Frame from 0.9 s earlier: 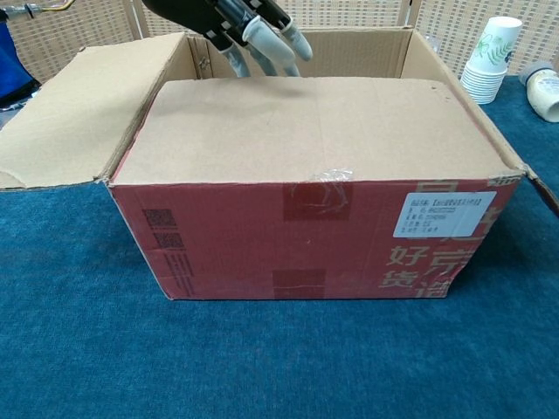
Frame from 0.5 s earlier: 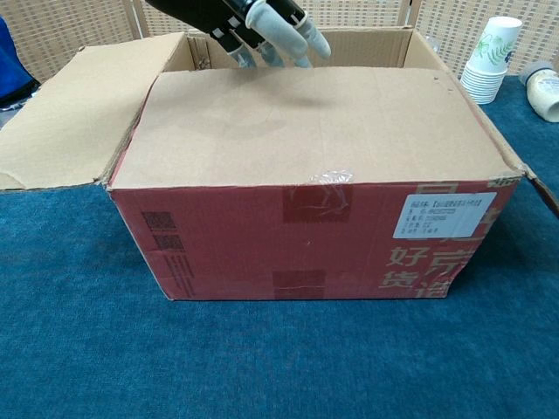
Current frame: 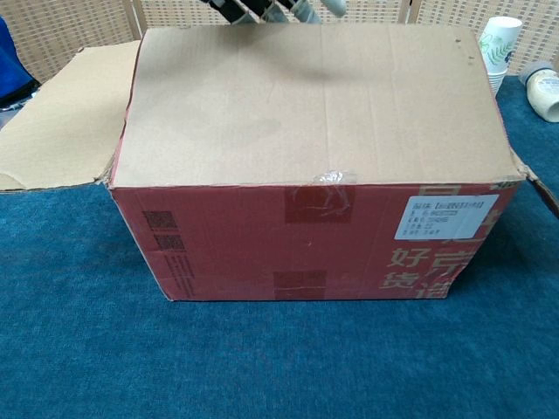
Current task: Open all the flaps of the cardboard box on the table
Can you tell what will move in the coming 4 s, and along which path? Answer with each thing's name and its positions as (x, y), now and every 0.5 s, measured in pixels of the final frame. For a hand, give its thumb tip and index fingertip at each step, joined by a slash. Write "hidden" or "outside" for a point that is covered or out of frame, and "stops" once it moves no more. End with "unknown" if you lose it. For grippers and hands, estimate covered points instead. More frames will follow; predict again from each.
long cardboard box flap: (314, 107) (314, 84) (313, 74) (306, 77) (301, 140) (314, 302) stops
black robot hand with grey fingertips: (320, 0)/(340, 12) outside outside outside (533, 0)/(557, 39) (500, 117)/(556, 136) (423, 72)/(480, 65) (145, 26)/(166, 0) outside

